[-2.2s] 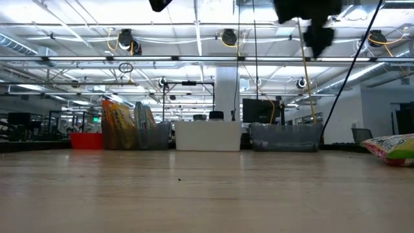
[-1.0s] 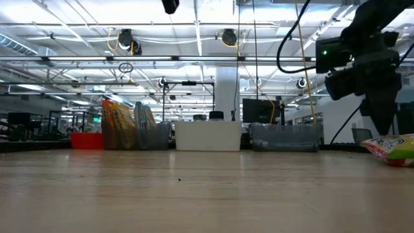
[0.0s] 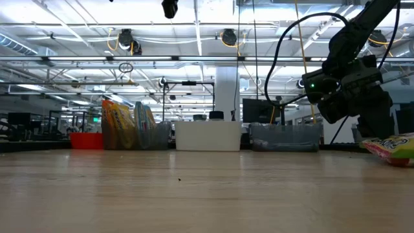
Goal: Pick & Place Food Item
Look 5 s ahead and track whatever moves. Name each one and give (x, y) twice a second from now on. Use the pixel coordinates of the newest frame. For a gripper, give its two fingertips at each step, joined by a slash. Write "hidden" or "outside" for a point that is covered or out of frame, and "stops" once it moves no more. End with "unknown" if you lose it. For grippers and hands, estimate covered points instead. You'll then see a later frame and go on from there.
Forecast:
yellow Maruchan ramen packet: (401, 150) (391, 144) (371, 135) (337, 117) (307, 93) (277, 69) (262, 54) stops
robot's left gripper: outside outside outside (219, 28)/outside (244, 40)/(251, 17) (252, 41)/(259, 19) (253, 40)/(260, 17) (253, 38)/(258, 21) (254, 35)/(257, 24) (255, 32)/(257, 25) (256, 28)/(257, 26)
robot's right gripper: (388, 138)/(392, 147) (387, 138)/(387, 139) (349, 115)/(349, 115) (319, 88)/(319, 88) (286, 55)/(286, 55) (268, 34)/(268, 34) (262, 24)/(262, 24) stops

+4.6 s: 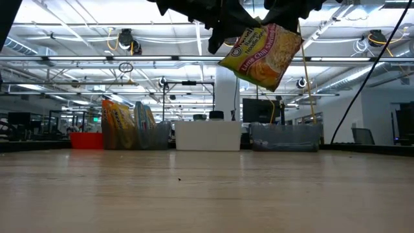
yellow Maruchan ramen packet: (263, 55) (262, 56) (261, 57) (261, 53) (261, 45) (261, 41) (257, 46) stops
robot's left gripper: (255, 31)/(257, 25) (256, 27)/(257, 26) (256, 26)/(257, 26) (257, 24)/(257, 23) (256, 10)/(256, 10) (254, 12)/(254, 11) (252, 17)/(252, 17) (251, 19)/(251, 19) (251, 19)/(251, 19) (252, 17)/(252, 16) (252, 16)/(252, 15)
robot's right gripper: (262, 24)/(262, 24) (262, 24)/(262, 24) (261, 23)/(261, 25) (265, 10)/(264, 28) (287, 14)/(283, 34) (285, 20)/(284, 30) (279, 26)/(278, 27) (279, 24)/(279, 26) (280, 24)/(279, 25) (279, 24)/(278, 32) (278, 28)/(278, 29)

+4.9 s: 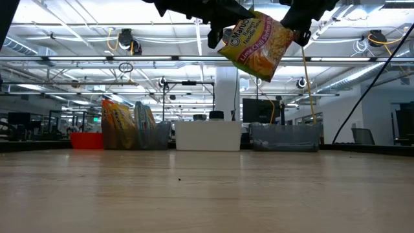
yellow Maruchan ramen packet: (257, 45) (257, 45) (284, 62) (282, 58) (272, 55) (262, 50) (259, 48) (256, 49) (253, 50) (250, 52) (223, 57)
robot's left gripper: (252, 17)/(252, 16) (252, 16)/(252, 14) (245, 24)/(246, 8) (243, 4)/outside (256, 15)/outside (259, 17)/(259, 1) (255, 22)/(255, 7) (255, 21)/(255, 12) (254, 16)/(254, 15) (251, 22)/(251, 22) (208, 18)/(208, 18)
robot's right gripper: (278, 28)/(278, 29) (278, 28)/(278, 28) (281, 30)/(281, 30) (282, 23)/(282, 23) (272, 17)/(272, 17) (268, 12)/(268, 12) (266, 11)/(266, 11) (265, 9)/(265, 9) (265, 9)/(265, 9) (264, 8)/(262, 15) (268, 15)/(270, 28)

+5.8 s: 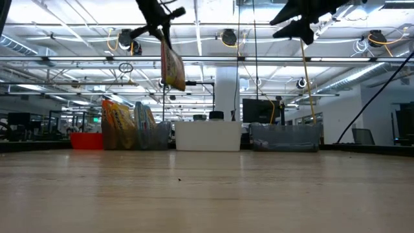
yellow Maruchan ramen packet: (172, 66) (165, 74) (160, 79) (156, 82) (154, 85) (159, 93) (163, 101) (164, 104) (161, 100) (159, 101) (159, 108)
robot's left gripper: (171, 48)/(171, 48) (168, 47)/(168, 47) (165, 60)/(165, 60) (162, 62)/(162, 62) (161, 64)/(161, 64) (159, 71)/(159, 71) (163, 82)/(163, 82) (163, 84)/(163, 84) (163, 78)/(163, 78) (162, 77)/(162, 77) (156, 83)/(156, 83)
robot's right gripper: (270, 24)/(272, 35) (273, 29)/(275, 41) (267, 28)/(270, 40) (267, 28)/(270, 40) (267, 28)/(270, 40) (267, 28)/(270, 40) (267, 28)/(270, 40) (267, 28)/(270, 40) (267, 28)/(270, 40) (265, 32)/(268, 44) (265, 33)/(268, 44)

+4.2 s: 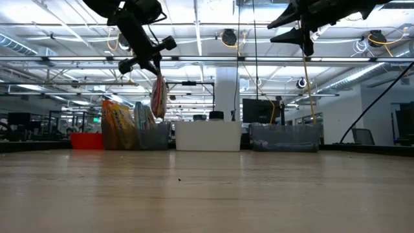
yellow Maruchan ramen packet: (159, 97) (159, 104) (159, 111) (161, 122) (162, 127) stops
robot's left gripper: (162, 76)/(162, 76) (158, 80)/(158, 80) (157, 88)/(157, 88) (160, 101)/(160, 101) (165, 113)/(165, 113) (164, 114)/(166, 113) (163, 103)/(173, 98) (151, 31)/(158, 21) outside outside (96, 8)/(95, 6)
robot's right gripper: (267, 28)/(270, 40) (265, 33)/(268, 45) (265, 33)/(268, 44) (265, 33)/(268, 44) (265, 33)/(268, 44) (265, 33)/(268, 45) (265, 33)/(268, 45) (267, 17)/(269, 28) outside outside (321, 34)/(321, 34)

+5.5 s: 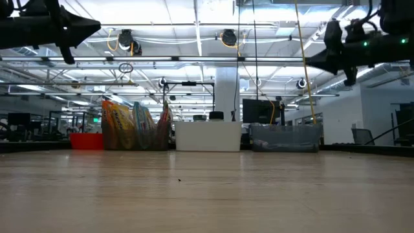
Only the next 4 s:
robot's left gripper: (103, 27)/(102, 24) (106, 36)/(106, 34) (109, 62)/(110, 60) (110, 73)/(110, 71) stops
robot's right gripper: (305, 62)/(305, 62) (307, 76)/(307, 77) (310, 90)/(310, 90) stops

